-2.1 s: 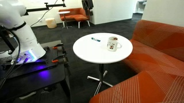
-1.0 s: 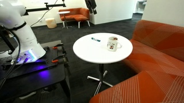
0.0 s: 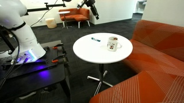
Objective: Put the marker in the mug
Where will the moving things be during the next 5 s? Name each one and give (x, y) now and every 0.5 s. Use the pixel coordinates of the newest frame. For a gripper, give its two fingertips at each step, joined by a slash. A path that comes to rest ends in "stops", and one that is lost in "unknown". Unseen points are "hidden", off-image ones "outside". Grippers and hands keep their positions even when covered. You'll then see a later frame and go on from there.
gripper: (98, 19)/(98, 16) (98, 19)/(98, 16) (95, 24)/(97, 21) (94, 30)/(95, 25) (95, 35)/(98, 30) (95, 34)/(97, 30) (94, 36)/(97, 33) (94, 38)/(97, 35) (94, 39)/(97, 36) (94, 40)/(97, 38) (95, 40)/(96, 39)

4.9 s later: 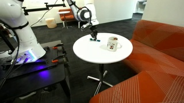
teal marker: (95, 40) (97, 38) (98, 36) (100, 33) (101, 29) (103, 25) (104, 22) (107, 19) (111, 11) (115, 9) (116, 11)
gripper: (95, 40)/(96, 39) (96, 40)/(96, 40) (98, 37)/(99, 36) (101, 34)/(101, 33) (103, 30)/(104, 30) (103, 24)/(103, 24) (104, 21)/(105, 21) (106, 18)/(107, 18) (111, 11)/(112, 11) (115, 10)/(116, 10) (116, 11)/(116, 11)

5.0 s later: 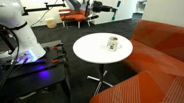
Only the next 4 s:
teal marker: (116, 11) (116, 13) (116, 18) (118, 22) (117, 28) (116, 34) (113, 43) stops
gripper: (116, 11)/(116, 11) (115, 12)/(116, 11) (115, 18)/(116, 18) (117, 22)/(118, 21) (117, 28)/(118, 28) (115, 32)/(117, 31) (112, 31)/(116, 28) (111, 28)/(115, 25) (108, 21)/(112, 18)

